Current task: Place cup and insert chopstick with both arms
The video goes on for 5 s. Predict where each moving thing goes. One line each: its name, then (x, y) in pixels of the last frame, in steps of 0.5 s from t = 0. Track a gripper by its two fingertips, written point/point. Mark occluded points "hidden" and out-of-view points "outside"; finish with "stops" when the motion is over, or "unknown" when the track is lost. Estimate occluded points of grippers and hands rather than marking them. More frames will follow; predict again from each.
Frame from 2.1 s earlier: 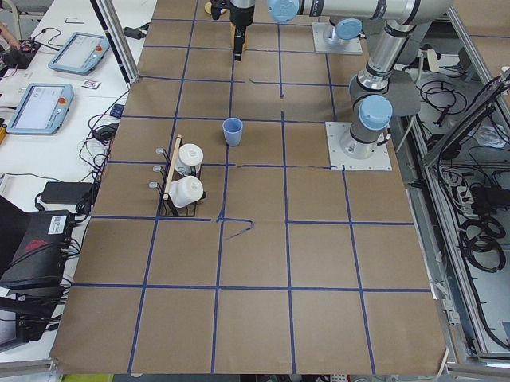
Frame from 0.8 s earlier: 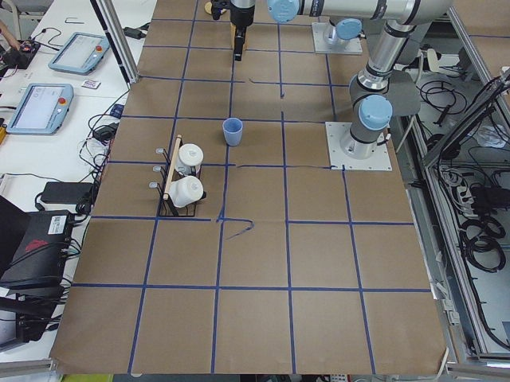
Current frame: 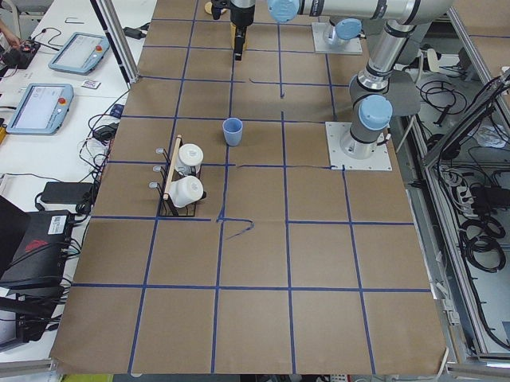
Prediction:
light blue cup: (233, 131) (233, 131) (233, 131) (233, 131) (233, 132) (233, 132) (233, 131) (233, 125) (234, 98) (234, 72) (231, 70)
left gripper: (237, 60)/(237, 57) (237, 63)/(237, 59) (236, 65)/(236, 61) (235, 71)/(235, 67) (234, 89)/(234, 85) (234, 108)/(234, 103) (233, 123)/(233, 119) (233, 116)/(233, 113) (234, 89)/(234, 87) (235, 64)/(236, 62) (234, 63)/(236, 61)

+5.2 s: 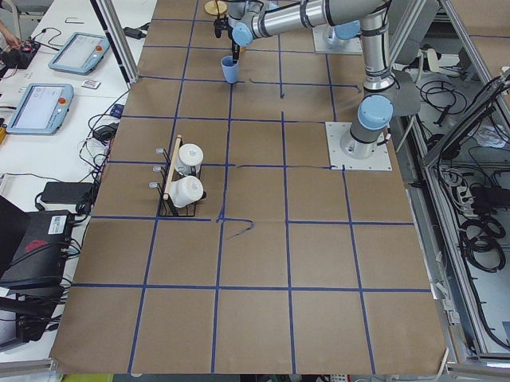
pink chopstick: hidden hidden hidden (229, 24) (233, 35) (234, 42) (233, 44) (232, 46) (235, 51) (239, 57) (240, 58)

